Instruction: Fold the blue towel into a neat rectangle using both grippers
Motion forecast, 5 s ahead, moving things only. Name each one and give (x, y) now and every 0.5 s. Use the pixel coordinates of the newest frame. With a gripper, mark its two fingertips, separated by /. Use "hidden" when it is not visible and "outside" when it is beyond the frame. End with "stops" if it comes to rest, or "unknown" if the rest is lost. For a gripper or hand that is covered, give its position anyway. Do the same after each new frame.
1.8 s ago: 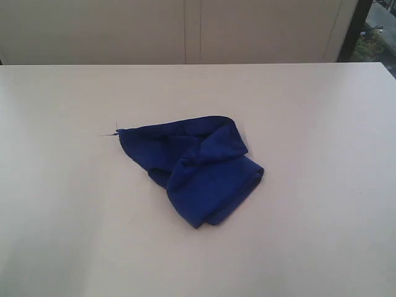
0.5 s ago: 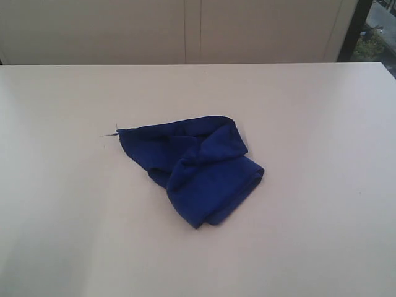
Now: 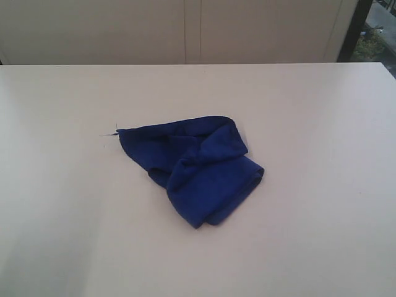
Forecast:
robot's right gripper: outside (385, 142)/(385, 143) (278, 145)/(278, 145) (221, 158)/(221, 158) (197, 146)/(197, 146) (187, 150)/(188, 151) (186, 147)/(203, 154) (184, 154)/(195, 161) (191, 154)/(192, 154) (190, 123)/(191, 124) (219, 158)/(220, 158)

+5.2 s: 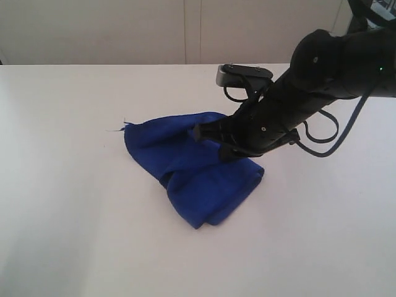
robot's left gripper: outside outside outside outside outside outside (20, 124)/(22, 123) (94, 117)/(96, 116) (120, 126)/(137, 120) (137, 137)/(147, 134) (139, 128)/(140, 127)
robot's right gripper: (221, 159)/(221, 159) (221, 159)/(222, 159) (221, 159)/(222, 159) (221, 159)/(222, 159) (221, 160)/(222, 160) (227, 160)/(227, 160) stops

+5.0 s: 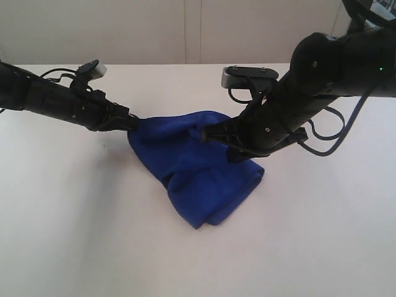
blue towel: (197, 161) (182, 154) (184, 157) (187, 194) (198, 232) (193, 218) (196, 196) (196, 189) stops
robot's left gripper: (139, 128)/(140, 127) (114, 97)/(115, 97) (66, 53)/(68, 53) outside outside (36, 132)/(39, 131) (48, 119)/(50, 118) (56, 116)/(58, 116) (42, 119)/(71, 113) (36, 114)/(57, 110) (46, 155)/(48, 155)
robot's right gripper: (229, 159)/(230, 159) (257, 140)/(258, 140) (352, 108)/(354, 108) outside outside (341, 122)/(342, 122) (352, 111)/(353, 111) (342, 113)/(343, 113) (331, 117)/(351, 112) (352, 107)/(373, 103) (331, 126)/(331, 125)

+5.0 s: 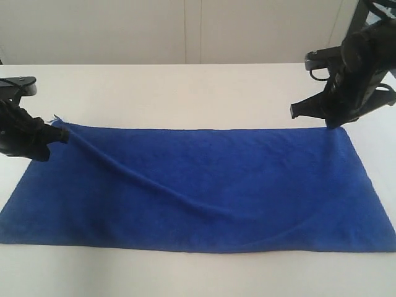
robot's left gripper: (46, 155)/(48, 155) (43, 176)/(45, 176) (39, 187)/(41, 187) (35, 192)/(37, 192) (21, 176)/(24, 176) (32, 218)/(34, 218) (34, 225)/(36, 225) (33, 225)/(35, 225) (9, 178)/(12, 178) outside outside
robot's right gripper: (331, 126)/(331, 125) (319, 138)/(319, 138) (319, 139)/(319, 139) (321, 139)/(321, 139) (361, 160)/(361, 160) (362, 224)/(362, 224) (367, 243)/(367, 243) (373, 246)/(373, 246) (384, 178)/(384, 178) (395, 162)/(395, 162) (382, 159)/(382, 159)

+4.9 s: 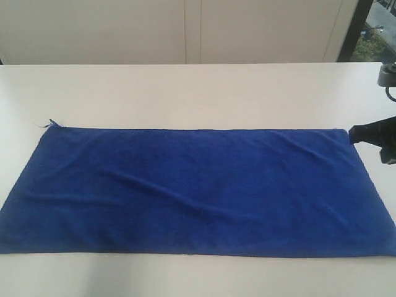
blue towel: (196, 193) (196, 193) (196, 193) (199, 193) (231, 190) (261, 188) (237, 180) (212, 172) (190, 179) (178, 184) (177, 186)
robot's right gripper: (387, 159)/(387, 159) (365, 178)/(372, 178) (355, 180)/(372, 181) (363, 181)/(364, 181) outside outside (359, 75)/(360, 75) (291, 45)/(292, 45) (209, 51)/(210, 50) (113, 134)/(114, 134) (101, 155)/(104, 154)

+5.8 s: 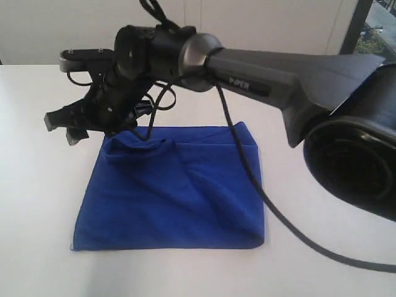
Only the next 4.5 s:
blue towel: (175, 190) (184, 185) (194, 180) (209, 179) (230, 187) (240, 196) (241, 197) (239, 196) (230, 191) (220, 187)
robot's right gripper: (68, 141)/(104, 134) (195, 111)/(195, 111) (232, 136)/(232, 136) (283, 149)/(284, 149) (318, 186)/(318, 186) (325, 197)/(325, 197) (215, 148)/(215, 148) (174, 189)/(174, 189) (163, 174)/(163, 174) (152, 157)/(152, 157)

